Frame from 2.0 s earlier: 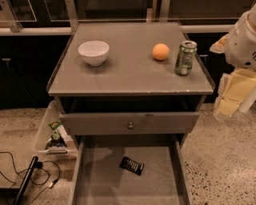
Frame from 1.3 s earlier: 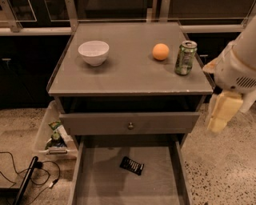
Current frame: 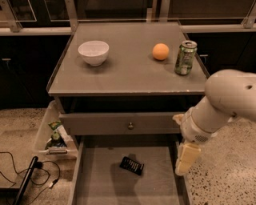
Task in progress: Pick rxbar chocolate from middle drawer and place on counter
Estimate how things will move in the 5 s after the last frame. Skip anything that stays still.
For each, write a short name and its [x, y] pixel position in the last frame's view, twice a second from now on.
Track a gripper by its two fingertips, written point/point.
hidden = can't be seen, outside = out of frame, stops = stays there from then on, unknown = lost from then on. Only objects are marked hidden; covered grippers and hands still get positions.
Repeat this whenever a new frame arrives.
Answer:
robot gripper with tan fingers: [173, 117]/[179, 174] [163, 132]/[165, 182] [157, 142]/[156, 189] [155, 144]/[154, 189] [151, 150]/[146, 191] [147, 152]/[139, 191] [144, 151]/[134, 188] [142, 149]/[132, 186] [140, 150]/[130, 186] [137, 151]/[128, 185] [134, 154]/[127, 183]

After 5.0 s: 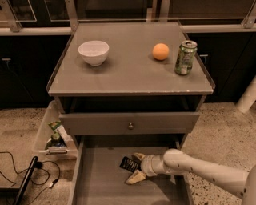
robot gripper with tan fingers: [134, 154]/[127, 183] [131, 160]/[127, 175] [130, 161]/[127, 172] [130, 162]/[128, 171] [129, 164]/[129, 168] [128, 161]/[129, 163] [130, 159]/[130, 161] [130, 160]/[130, 163] [132, 155]/[131, 176] [137, 150]/[136, 186] [137, 150]/[137, 188]

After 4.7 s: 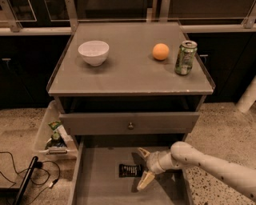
robot gripper with tan fingers: [138, 148]/[138, 189] [137, 150]/[137, 188] [136, 152]/[136, 186] [134, 157]/[134, 182] [132, 162]/[132, 178] [132, 162]/[132, 175] [132, 161]/[132, 174] [133, 166]/[133, 171] [134, 165]/[135, 169] stops

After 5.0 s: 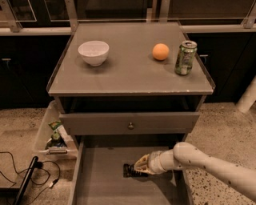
black rxbar chocolate bar: [135, 171] [135, 171] [135, 171] [135, 171] [135, 171] [135, 172] [135, 173] [136, 173] [138, 173] [142, 170] [151, 162]
robot gripper with tan fingers: [134, 165]/[135, 169] [137, 160]/[138, 177] [140, 155]/[141, 185] [141, 154]/[142, 190] [140, 156]/[141, 188] [138, 164]/[139, 182] [137, 167]/[138, 180] [138, 167]/[139, 180] [140, 167]/[141, 180] [144, 163]/[145, 177] [154, 155]/[154, 171]

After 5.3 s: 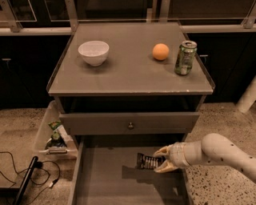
black rxbar chocolate bar: [151, 162] [149, 157] [143, 141] [143, 114] [142, 104] [139, 98] [133, 82] [124, 68] [127, 52] [130, 53] [133, 54]
robot gripper with tan fingers: [154, 155]/[154, 171] [151, 149]/[152, 165] [144, 132]/[147, 149] [145, 105]/[148, 123] [145, 96]/[148, 114] [142, 90]/[146, 108] [136, 72]/[140, 90] [127, 58]/[131, 75] [130, 44]/[131, 60] [134, 46]/[133, 61] [137, 49]/[135, 62]

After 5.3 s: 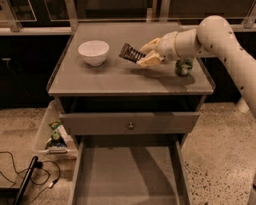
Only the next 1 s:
black rxbar chocolate bar: [134, 55] [135, 57] [136, 62]
robot gripper with tan fingers: [140, 51]/[137, 63] [140, 49]/[136, 63] [142, 43]/[136, 63]

